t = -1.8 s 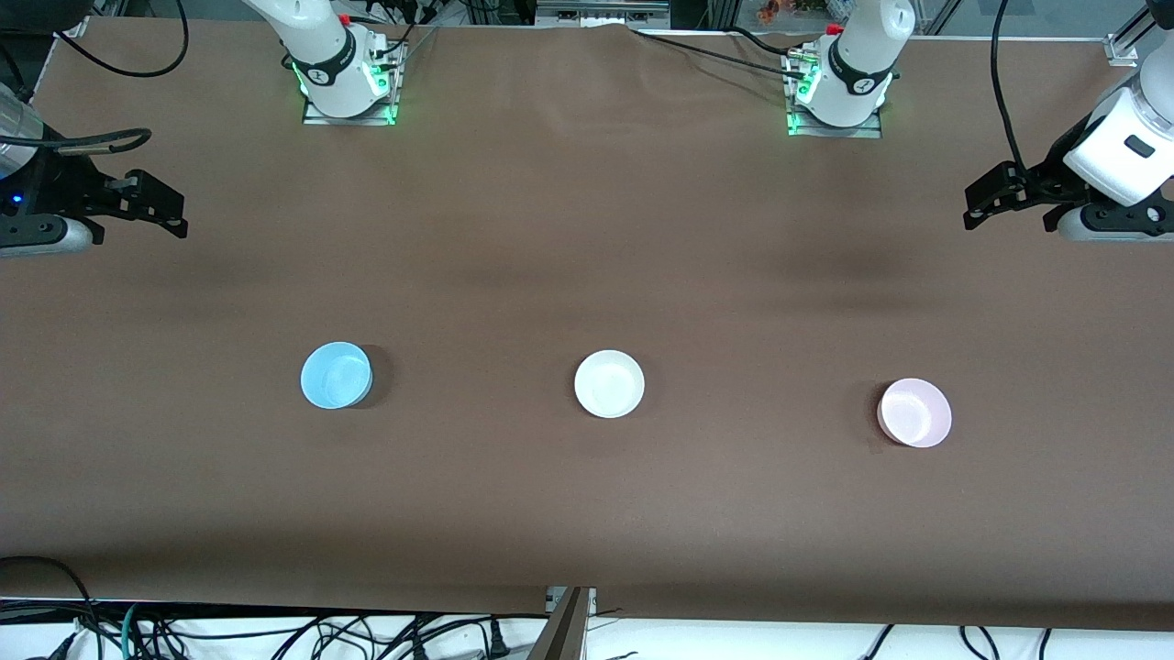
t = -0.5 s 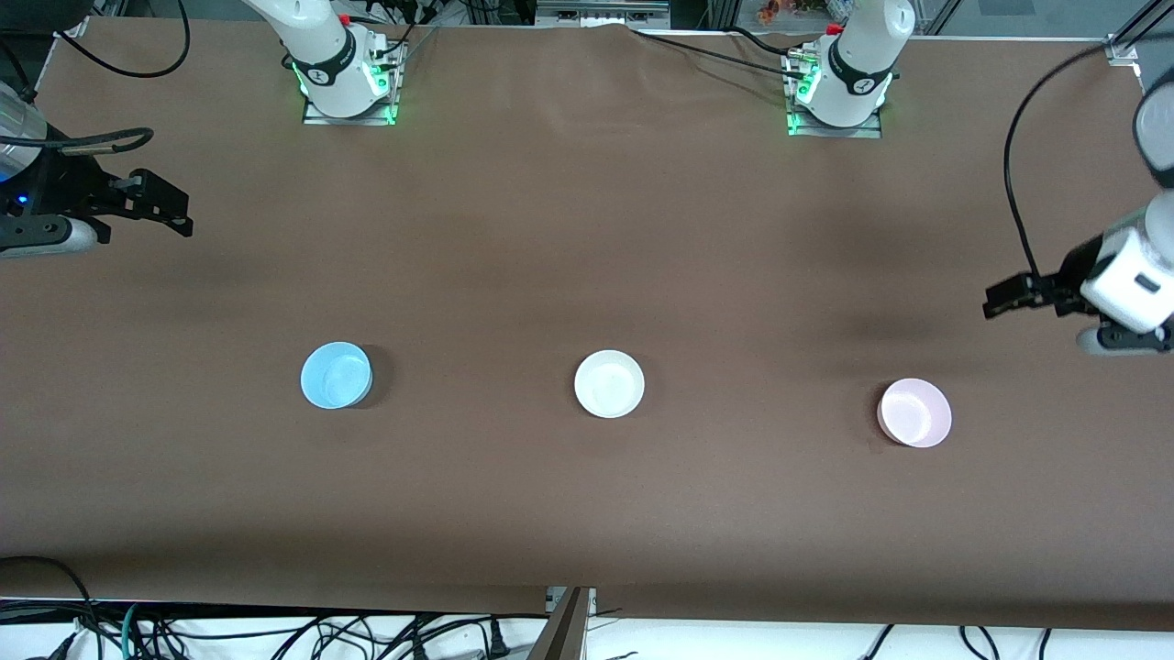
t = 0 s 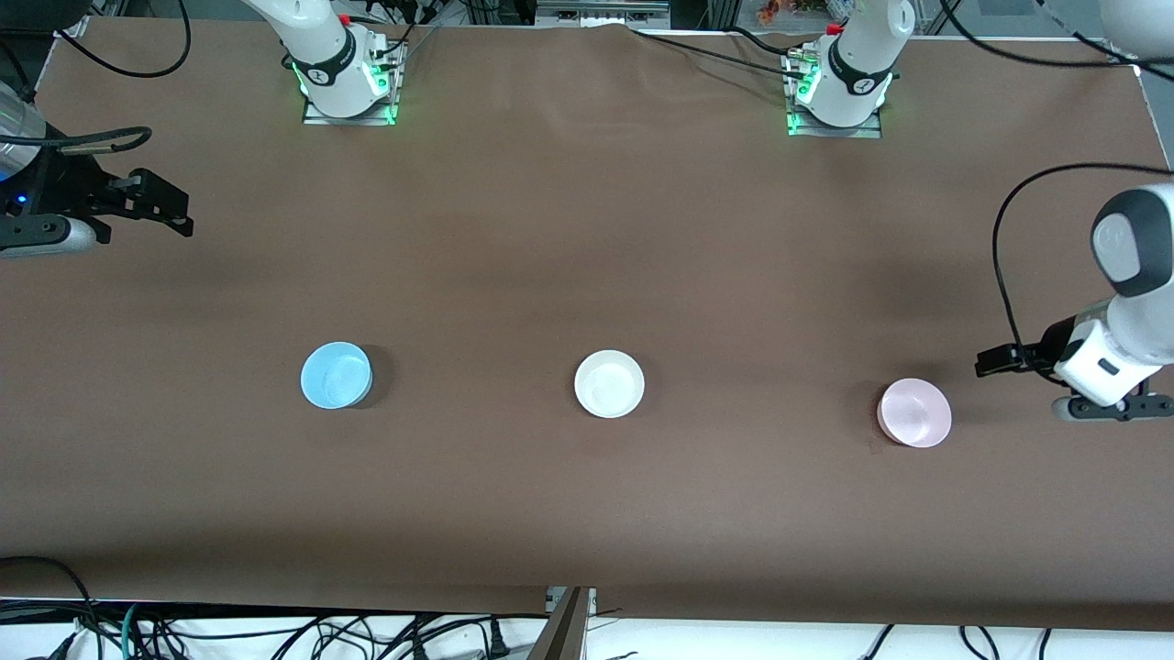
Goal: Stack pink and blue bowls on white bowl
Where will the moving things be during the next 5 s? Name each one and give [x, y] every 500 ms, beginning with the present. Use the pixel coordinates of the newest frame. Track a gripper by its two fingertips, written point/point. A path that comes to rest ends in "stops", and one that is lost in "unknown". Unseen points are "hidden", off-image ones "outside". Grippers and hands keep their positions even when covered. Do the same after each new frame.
pink bowl: [913, 412] [913, 412] [913, 412] [913, 412] [913, 412] [913, 412] [913, 412] [913, 412] [913, 412] [912, 413] [890, 418]
robot's left gripper: [979, 372]/[1037, 370] [950, 396]/[1003, 395] [924, 408]/[973, 407] [929, 406]/[978, 407] [921, 409]/[968, 411] [929, 409]/[972, 411] [931, 408]/[968, 409] [934, 408]/[961, 409] [939, 408]/[955, 409] [941, 409]/[947, 409] [942, 410]/[944, 410]

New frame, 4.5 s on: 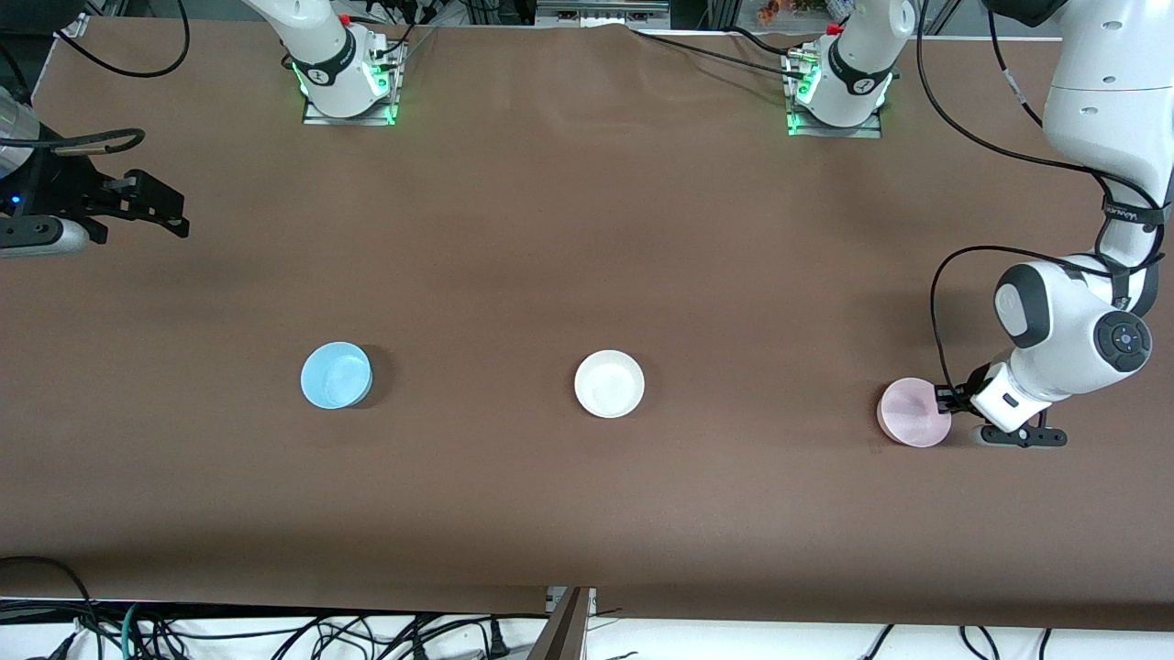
pink bowl: [913, 412] [892, 418] [871, 423] [850, 429] [759, 417] [696, 398] [655, 378] [628, 362] [619, 364] [614, 369] [611, 370]
robot's left gripper: [941, 409]/[948, 409] [942, 410]/[944, 410] [930, 419]/[931, 419] [880, 426]/[881, 426] [786, 410]/[787, 409] [721, 386]/[722, 385] [682, 366]/[683, 365] [653, 347]/[654, 347] [645, 348]/[646, 347] [640, 354]/[641, 353] [636, 355]/[637, 354]
robot's right gripper: [107, 236]/[182, 231] [107, 236]/[182, 231] [108, 236]/[182, 231] [113, 237]/[187, 231] [112, 240]/[185, 233] [109, 240]/[183, 234] [110, 242]/[183, 236] [110, 245]/[183, 240] [118, 248]/[190, 242] [119, 250]/[191, 245] [128, 260]/[198, 255]

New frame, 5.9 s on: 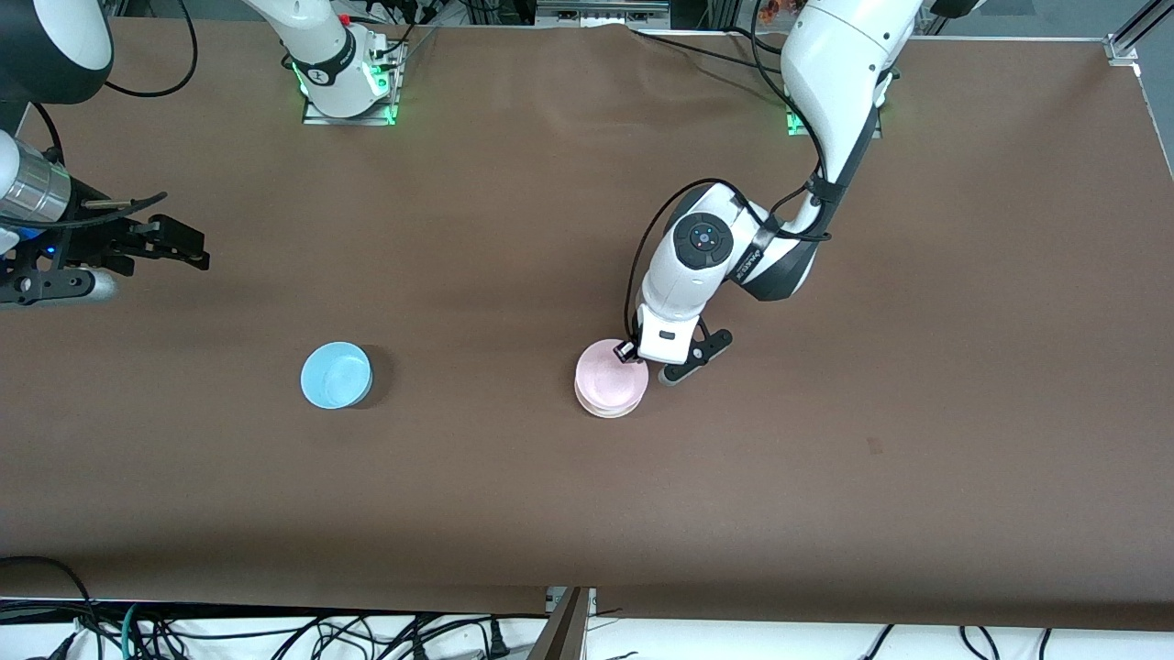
robot's left gripper: [636, 358]/[637, 357] [634, 362]/[635, 361] [634, 363]/[635, 363] [635, 364]/[636, 363] [634, 367]/[635, 366] [636, 371]/[637, 370] [635, 373]/[636, 371] [627, 381]/[644, 367] [649, 400]/[665, 386] [742, 411]/[761, 397] [902, 387]/[925, 376]
robot's right gripper: [134, 268]/[203, 263] [134, 268]/[203, 263] [134, 268]/[203, 263] [134, 268]/[203, 263] [133, 268]/[203, 263] [134, 268]/[203, 263] [133, 268]/[203, 263] [155, 284]/[221, 279] [185, 321]/[247, 317] [249, 374]/[299, 371] [273, 376]/[310, 375]

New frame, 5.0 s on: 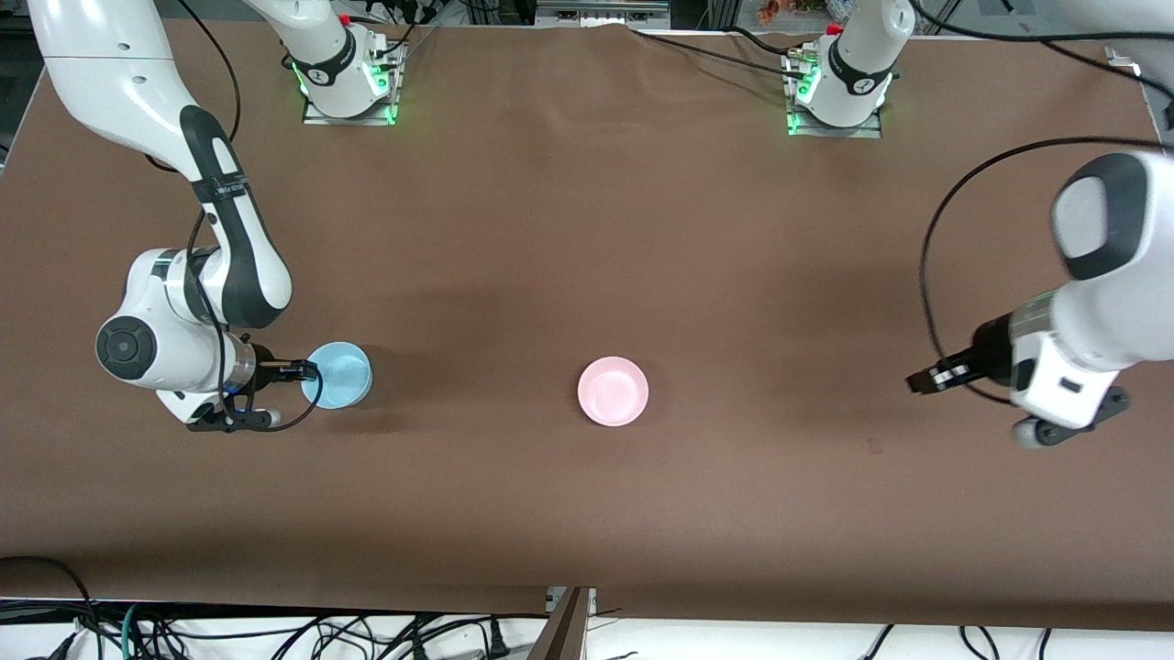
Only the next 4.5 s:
blue bowl: [336, 374] [336, 374] [339, 376] [371, 389] [482, 386] [593, 380] [614, 384] stops
robot's left gripper: [909, 384]/[933, 373] [933, 343]/[963, 338] [937, 303]/[973, 299] [950, 280]/[992, 277] [946, 264]/[1014, 261] stops
robot's right gripper: [274, 376]/[310, 375] [289, 374]/[315, 374] [304, 375]/[305, 375] [340, 385]/[340, 385] [454, 372]/[454, 372] [568, 361]/[569, 362] [586, 366]/[587, 366] [589, 369]/[589, 369] [583, 369]/[596, 377] [540, 370]/[581, 397]

